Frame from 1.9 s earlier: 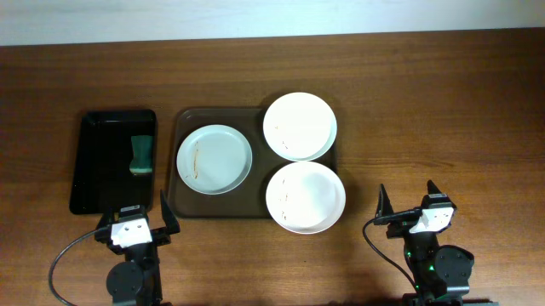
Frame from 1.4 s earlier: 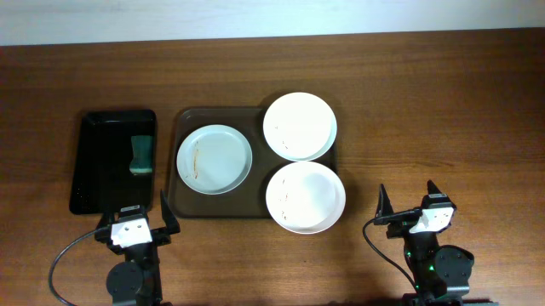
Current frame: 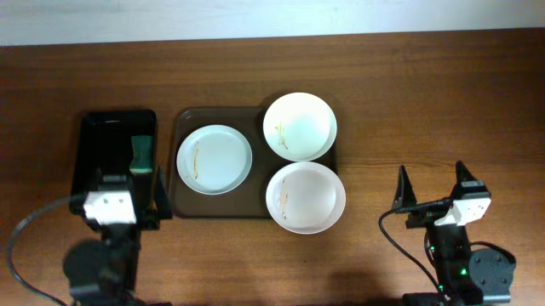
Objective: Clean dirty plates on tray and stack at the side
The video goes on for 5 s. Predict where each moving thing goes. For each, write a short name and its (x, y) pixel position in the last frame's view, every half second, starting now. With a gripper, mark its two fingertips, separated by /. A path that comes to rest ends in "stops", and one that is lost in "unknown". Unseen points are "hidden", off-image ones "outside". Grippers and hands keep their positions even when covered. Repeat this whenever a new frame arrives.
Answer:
green sponge: (141, 154) (141, 154) (141, 154) (141, 154) (140, 151) (132, 143) (125, 137) (125, 137) (127, 134) (155, 131) (196, 138)
robot's left gripper: (100, 171)/(155, 168) (127, 122)/(173, 124) (94, 152)/(135, 139) (122, 148)/(144, 142) (144, 155)/(148, 154) (126, 128)/(126, 128) (124, 129)/(124, 129) (126, 128)/(126, 128) (126, 128)/(126, 128) (154, 119)/(154, 119) (208, 139)/(208, 139)
robot's right gripper: (402, 167)/(455, 163) (387, 120)/(435, 116) (373, 125)/(415, 121) (370, 130)/(411, 127) (372, 127)/(405, 126) (272, 124)/(277, 123) (244, 143)/(255, 143) (239, 157)/(250, 156) (255, 152)/(263, 152) (255, 154)/(255, 154) (247, 155)/(247, 155)

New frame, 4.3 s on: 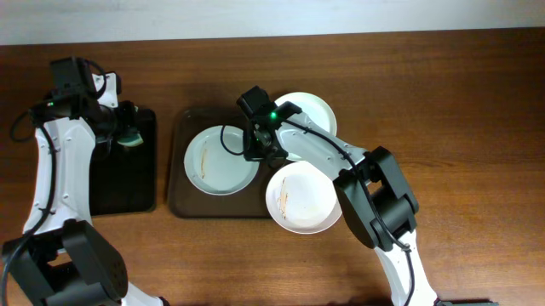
green sponge: (129, 132) (193, 130) (200, 149) (199, 160) (198, 172) (198, 155) (203, 142) (206, 144) (209, 147) (191, 154) (218, 150)
pale blue plate: (221, 160) (219, 158) (215, 159) (215, 159) (215, 160) (215, 157) (214, 156) (214, 153) (214, 151) (211, 155) (211, 155)
robot's left gripper: (131, 123)/(131, 123) (197, 124)/(197, 124) (204, 142)/(204, 142) (202, 149)/(202, 149) (204, 170)/(204, 170) (203, 150)/(203, 150) (200, 138)/(200, 138) (189, 147)/(189, 147) (219, 156)/(219, 156) (184, 157)/(184, 157) (221, 151)/(221, 151)

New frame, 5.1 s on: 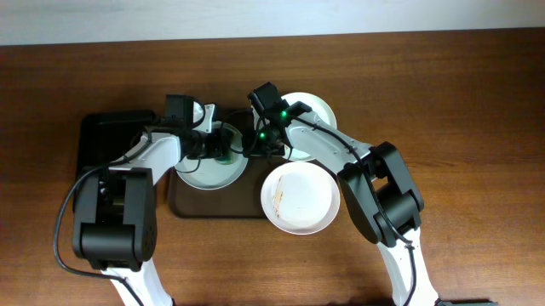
green sponge: (224, 150) (214, 157) (191, 153) (215, 143) (182, 130) (168, 121) (162, 113) (156, 106) stops
pale blue plate: (211, 155) (211, 155) (212, 151) (213, 146) (214, 155) (223, 144) (235, 127) (246, 110) (232, 146) (359, 118) (396, 138)
robot's left gripper: (228, 150)/(228, 150) (217, 159)/(217, 159) (183, 149)/(183, 149) (219, 137)/(219, 137) (188, 144)/(188, 144) (160, 99)/(160, 99) stops
robot's right gripper: (247, 153)/(247, 153) (247, 153)/(247, 153) (246, 153)/(247, 153) (247, 151)/(248, 151) (249, 153)/(249, 153) (275, 126)/(275, 126) (264, 113)/(264, 113) (265, 108)/(265, 107) (258, 136)/(258, 136) (399, 104)/(399, 104) (437, 159)/(437, 159)

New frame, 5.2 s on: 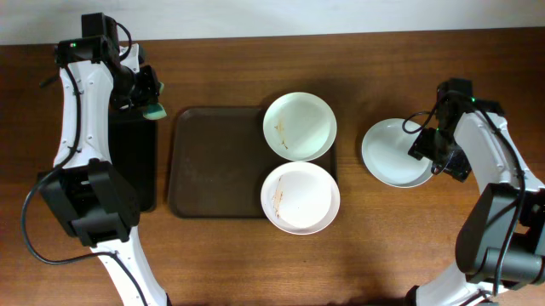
green sponge: (155, 105) (155, 104) (154, 103) (154, 103) (154, 103) (156, 107) (159, 115) (190, 139) (205, 159) (199, 165) (207, 153)
pale pink plate: (301, 198) (300, 198) (299, 198) (292, 201) (252, 180) (228, 167) (227, 172) (223, 161) stops
robot's left gripper: (156, 98)/(156, 98) (156, 98)/(156, 98) (156, 97)/(156, 97) (156, 97)/(156, 97) (156, 96)/(156, 96) (156, 97)/(156, 97) (162, 110)/(162, 110) (205, 131)/(205, 131) (209, 170)/(209, 170) (200, 150)/(200, 150) (215, 143)/(215, 143)
robot's right gripper: (421, 159)/(453, 175) (342, 178)/(363, 184) (331, 205)/(340, 207) (327, 208)/(328, 208) (282, 159)/(282, 159) (254, 167)/(267, 166) (261, 162)/(263, 163) (259, 161)/(259, 161) stops

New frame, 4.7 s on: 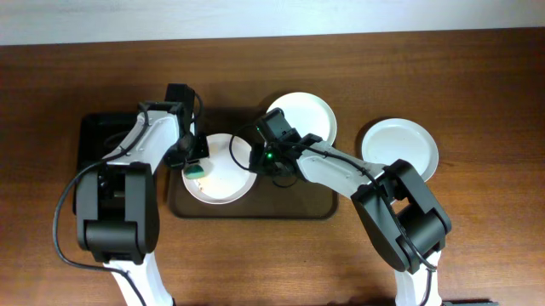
green sponge: (194, 165) (216, 144) (209, 162) (213, 165) (213, 166) (207, 163) (201, 160) (200, 163) (199, 167) (196, 167) (185, 148)
robot's left gripper: (196, 165)/(196, 165) (216, 144)/(216, 144) (204, 160)/(204, 160) (207, 144)/(207, 144) (208, 147)/(208, 147) (212, 162)/(212, 162) (211, 146)/(211, 146) (222, 167)/(222, 167) (217, 142)/(217, 142) (217, 166)/(217, 166) (203, 158)/(203, 158)

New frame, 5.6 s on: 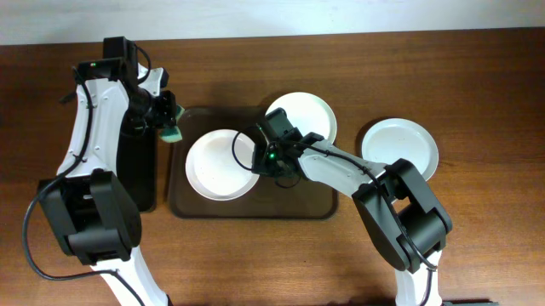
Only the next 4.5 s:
pale pink plate: (222, 165) (246, 146) (262, 126) (280, 116) (334, 112) (372, 126) (399, 152) stops
pale green plate: (300, 127) (300, 127) (300, 127) (300, 127) (300, 127) (300, 127) (300, 127) (300, 127) (299, 127) (291, 134)
robot's right gripper: (258, 165)/(258, 165) (296, 139)/(296, 139) (300, 123)/(301, 123) (294, 123)/(295, 123) (323, 123)/(323, 123) (447, 154)/(447, 154) (423, 172)/(433, 180) (361, 120)/(375, 127) (328, 142)/(330, 144) (304, 157)/(305, 157)

